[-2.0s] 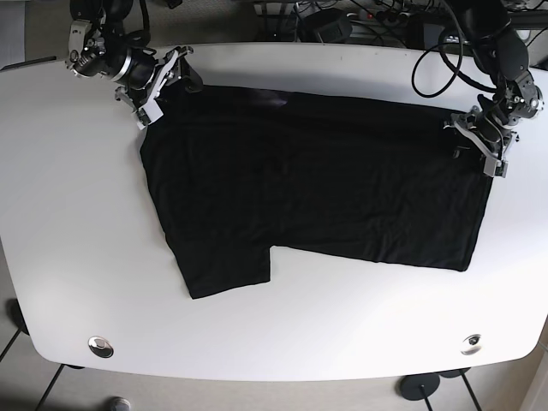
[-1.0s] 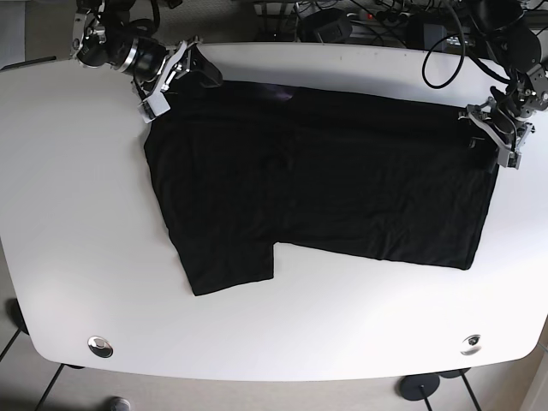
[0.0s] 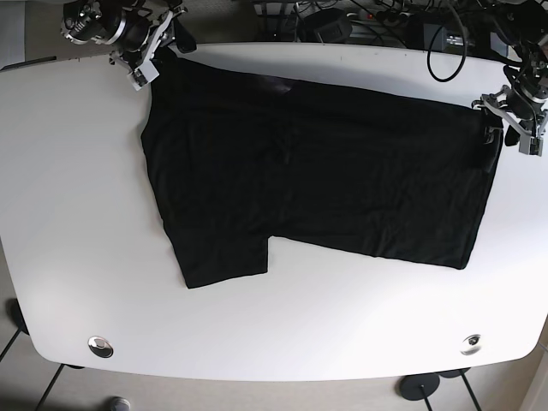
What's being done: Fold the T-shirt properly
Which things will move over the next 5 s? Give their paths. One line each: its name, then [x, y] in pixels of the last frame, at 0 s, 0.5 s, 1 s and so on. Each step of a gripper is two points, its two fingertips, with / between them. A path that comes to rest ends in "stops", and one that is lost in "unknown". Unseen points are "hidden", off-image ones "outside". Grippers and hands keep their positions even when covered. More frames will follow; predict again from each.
black printed T-shirt: [306, 170] [307, 169] [317, 147] stops
robot's left gripper: [509, 151]/[487, 148] [500, 134]/[482, 135] [516, 90]/[498, 92] [505, 130]/[483, 129] [501, 135]/[479, 133] [501, 134]/[479, 132] [501, 133]/[479, 131] [499, 128]/[477, 126] [499, 127]/[477, 126] [494, 128]/[472, 126] [494, 131]/[472, 129]
robot's right gripper: [191, 52]/[174, 62] [176, 72]/[160, 80] [173, 66]/[156, 74] [169, 98]/[151, 107] [219, 155]/[203, 162] [220, 157]/[204, 162] [242, 148]/[226, 155] [227, 153]/[226, 154] [218, 184]/[217, 185] [198, 200]/[167, 205] [198, 222]/[168, 224]

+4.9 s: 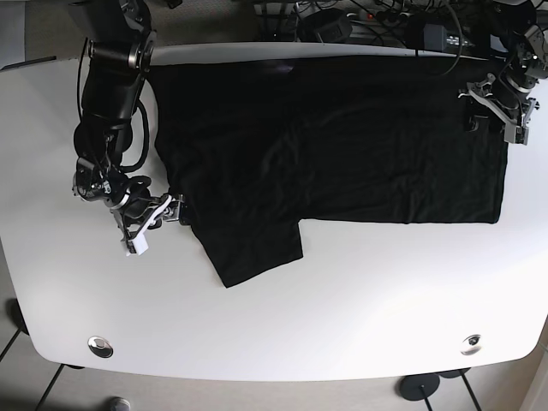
black printed T-shirt: [319, 150] [317, 149] [315, 149] [315, 151] [317, 152] [311, 139] [304, 126] [306, 125] [307, 123] stops
robot's left gripper: [493, 131]/[471, 129] [533, 189]/[506, 194] [509, 194]/[484, 203] [463, 213]/[462, 213] [483, 226]/[482, 226] [474, 175]/[473, 175] [478, 146]/[461, 143] [486, 157]/[462, 153] [466, 152]/[442, 145] [463, 148]/[439, 142] [465, 148]/[441, 141]
robot's right gripper: [190, 221]/[159, 224] [216, 210]/[210, 211] [215, 209]/[212, 210] [204, 211]/[203, 211] [160, 238]/[158, 239] [153, 175]/[151, 175] [163, 129]/[144, 134] [166, 178]/[129, 184] [203, 174]/[169, 182] [165, 185]/[163, 186] [153, 132]/[142, 134]

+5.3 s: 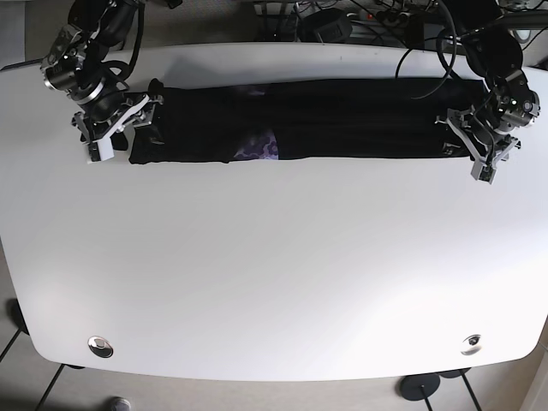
black printed T-shirt: [310, 122] [303, 136] [289, 160] [283, 164] [283, 164] [283, 164] [270, 165] [238, 170] [224, 172] stops
robot's left gripper: [473, 161]/[448, 154] [474, 138]/[451, 134] [458, 177]/[435, 174] [483, 162]/[455, 165] [458, 168]/[433, 171] [455, 174]/[432, 179] [430, 181]/[428, 181] [321, 197]/[318, 196] [289, 195]/[272, 194] [233, 206]/[216, 193] [320, 237]/[300, 228]
robot's right gripper: [160, 142]/[126, 147] [188, 133]/[176, 135] [152, 168]/[143, 169] [152, 168]/[143, 169] [155, 167]/[145, 168] stops

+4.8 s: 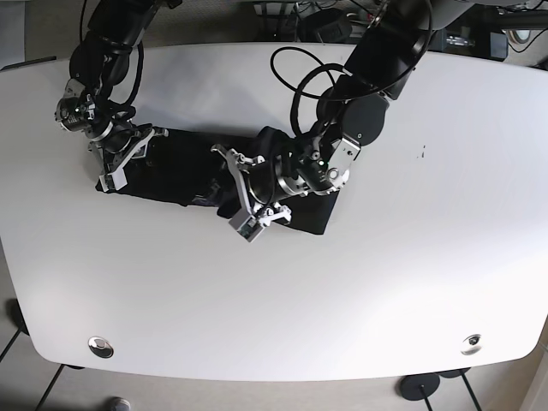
black printed T-shirt: [223, 176] [230, 171] [247, 167] [248, 169] [249, 170] [250, 172] [284, 172] [302, 172] [313, 168] [333, 159] [338, 158]
robot's left gripper: [228, 224]/[210, 208] [320, 218]/[303, 209] [385, 199]/[368, 196] [383, 219]/[363, 213] [362, 190]/[350, 185] [374, 190]/[363, 188] [355, 193]/[344, 192] [354, 193]/[343, 192] [444, 226]/[433, 227] [487, 205]/[475, 206] [441, 216]/[427, 213]
robot's right gripper: [156, 164]/[147, 165] [162, 164]/[153, 165] [164, 167]/[155, 167] [146, 176]/[118, 175] [168, 165]/[142, 161] [148, 177]/[144, 177] [262, 174]/[257, 176] [315, 185]/[311, 186] [327, 180]/[310, 185] [385, 163]/[351, 181] [379, 167]/[345, 190]

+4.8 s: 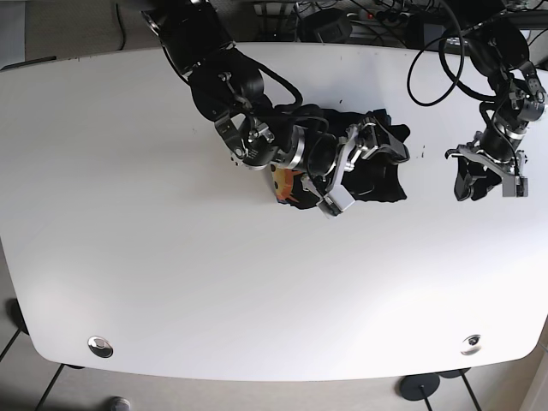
black printed T-shirt: [338, 157] [337, 159] [339, 170] [341, 180] [338, 197] [341, 206] [344, 221] [346, 226] [353, 230] [454, 206] [520, 172]
robot's left gripper: [479, 204]/[466, 204] [384, 203]/[371, 198] [382, 181]/[372, 179] [388, 164]/[377, 159] [379, 238]/[369, 236] [367, 258]/[355, 252] [363, 229]/[352, 226] [382, 270]/[362, 267] [345, 253]/[307, 251] [454, 212]/[425, 200] outside/[527, 155]
robot's right gripper: [399, 163]/[366, 187] [308, 210]/[303, 212] [267, 201]/[263, 201] [294, 225]/[290, 226] [274, 189]/[270, 190] [305, 179]/[301, 181] [305, 172]/[302, 173] [294, 182]/[290, 183] [228, 209]/[224, 209] [212, 210]/[208, 210] [217, 202]/[213, 202]

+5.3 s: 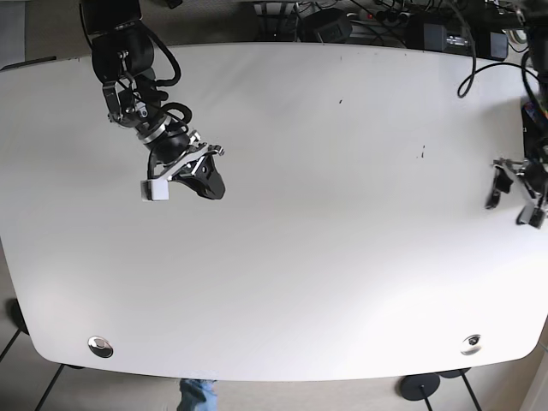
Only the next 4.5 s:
olive green T-shirt: hidden hidden [272, 227] [272, 222] [272, 222] [269, 217] [255, 194] [240, 171] [277, 234] [314, 297]
robot's left gripper: [513, 220]/[486, 205] [398, 208]/[365, 192] [406, 89]/[371, 76] [425, 139]/[390, 129] [421, 142]/[388, 134] [422, 148]/[388, 140] [419, 153]/[386, 146] [418, 152]/[386, 145] [418, 152]/[386, 145] [408, 169]/[373, 157]
robot's right gripper: [217, 198]/[213, 198] [201, 168]/[197, 169] [188, 95]/[183, 96] [280, 146]/[243, 167] [334, 224]/[304, 251] [336, 220]/[313, 244] [307, 183]/[284, 200] [342, 166]/[309, 199] [322, 188]/[320, 190] [339, 389]/[336, 390]

